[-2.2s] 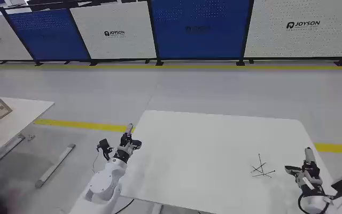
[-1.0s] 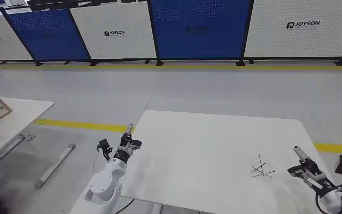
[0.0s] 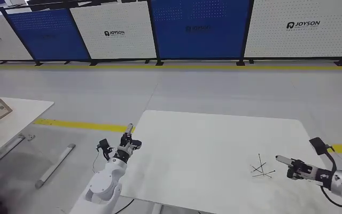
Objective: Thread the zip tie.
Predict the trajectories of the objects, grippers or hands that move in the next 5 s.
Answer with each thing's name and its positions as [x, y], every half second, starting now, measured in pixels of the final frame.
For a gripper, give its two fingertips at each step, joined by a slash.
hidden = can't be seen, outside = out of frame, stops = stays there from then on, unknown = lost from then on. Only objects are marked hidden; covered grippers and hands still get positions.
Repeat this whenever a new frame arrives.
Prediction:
black zip tie: [264, 174] [264, 174] [264, 174] [264, 174] [264, 174] [264, 174] [264, 174] [265, 172] [267, 167] [266, 161] [260, 157]
robot's right gripper: [277, 157]/[287, 171] [269, 171]/[287, 177] [269, 169]/[287, 176] [264, 160]/[284, 172] [265, 161]/[284, 173] [269, 168]/[277, 173] [270, 169]/[276, 173] [273, 170]/[274, 170] [278, 165]/[278, 165] [276, 162]/[276, 162] [267, 157]/[267, 157]

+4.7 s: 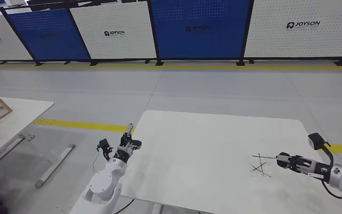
black zip tie: [265, 157] [256, 157] [243, 150] [237, 146] [231, 144] [225, 144] [223, 143] [223, 143] [223, 143] [214, 146] [207, 148]
robot's left gripper: [137, 141]/[131, 123] [137, 141]/[131, 123] [137, 141]/[131, 123] [137, 141]/[131, 123] [137, 141]/[131, 123] [137, 141]/[131, 123] [138, 140]/[131, 122] [158, 138]/[155, 116] [163, 143]/[163, 121] [179, 167]/[178, 140] [185, 166]/[182, 138]
robot's right gripper: [275, 157]/[275, 157] [267, 157]/[267, 157] [254, 149]/[254, 149] [249, 147]/[249, 147] [238, 143]/[238, 142] [234, 141]/[235, 141] [231, 142]/[231, 142] [231, 142]/[231, 142] [230, 142]/[231, 141] [213, 146]/[214, 146] [210, 147]/[211, 147]

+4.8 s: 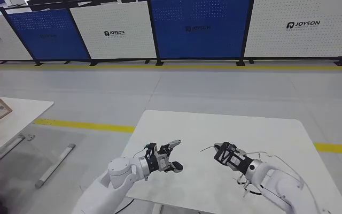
black zip tie: [209, 147] [205, 149] [201, 151] stops
robot's left gripper: [181, 166]/[179, 139] [193, 165]/[190, 135] [195, 162]/[190, 133] [199, 163]/[192, 133] [200, 162]/[193, 132] [202, 157]/[197, 137] [201, 151]/[199, 141] [200, 148]/[200, 147] [201, 151]/[199, 145] [202, 163]/[195, 135] [203, 154]/[201, 145]
robot's right gripper: [214, 146]/[214, 145] [205, 149]/[205, 149] stops

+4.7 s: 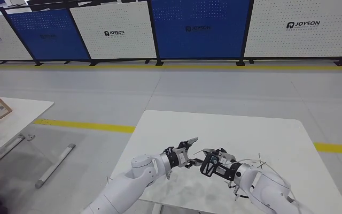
black zip tie: [200, 151] [200, 151] [200, 150] [200, 150] [200, 150] [198, 149] [197, 147] [195, 145] [195, 146] [193, 147] [196, 149]
robot's left gripper: [202, 162]/[196, 136] [201, 149]/[201, 148] [202, 151]/[201, 147] [201, 151]/[200, 145] [201, 149]/[201, 148] [200, 148]/[200, 147] [196, 147]/[196, 147] [195, 143]/[195, 143] [195, 145]/[195, 145] [193, 145]/[193, 145] [198, 149]/[198, 149]
robot's right gripper: [204, 150]/[204, 150] [204, 150]/[204, 150] [204, 150]/[204, 150] [204, 150]/[204, 150] [204, 150]/[204, 150] [202, 158]/[210, 143] [213, 161]/[236, 139] [211, 161]/[231, 144] [209, 160]/[224, 149] [214, 155]/[227, 153] [214, 155]/[227, 153]

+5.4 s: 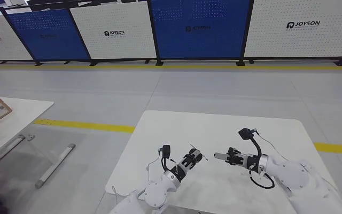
black zip tie: [199, 152] [198, 149] [196, 146] [196, 145] [196, 145] [194, 144] [191, 143] [186, 135] [184, 133] [184, 139] [185, 144]
robot's left gripper: [199, 150]/[199, 150] [192, 139]/[192, 138] [193, 141]/[193, 141] [196, 143]/[196, 143] [197, 143]/[197, 143] [194, 141]/[194, 141] [190, 140]/[190, 140] [187, 134]/[187, 134] [178, 124]/[178, 124] [183, 138]/[183, 137] [184, 143]/[184, 143]
robot's right gripper: [214, 155]/[227, 153] [214, 155]/[227, 153] [214, 157]/[225, 154] [215, 158]/[223, 157] [214, 157]/[223, 156] [218, 155]/[227, 153] [236, 165]/[248, 158] stops

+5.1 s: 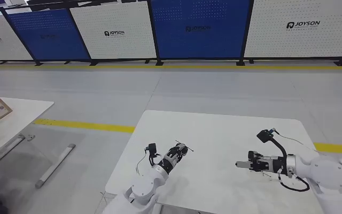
robot's left gripper: [184, 143]/[184, 143] [185, 131]/[185, 130] [186, 140]/[186, 140] [189, 145]/[189, 145] [188, 146]/[188, 146] [188, 143]/[188, 142] stops
robot's right gripper: [236, 165]/[248, 158] [236, 165]/[248, 158] [236, 165]/[248, 158] [236, 165]/[248, 158] [236, 165]/[248, 158] [236, 165]/[248, 158] [236, 165]/[248, 158] [236, 165]/[248, 158] [239, 161]/[251, 157] [249, 158]/[270, 162] [247, 159]/[271, 165]

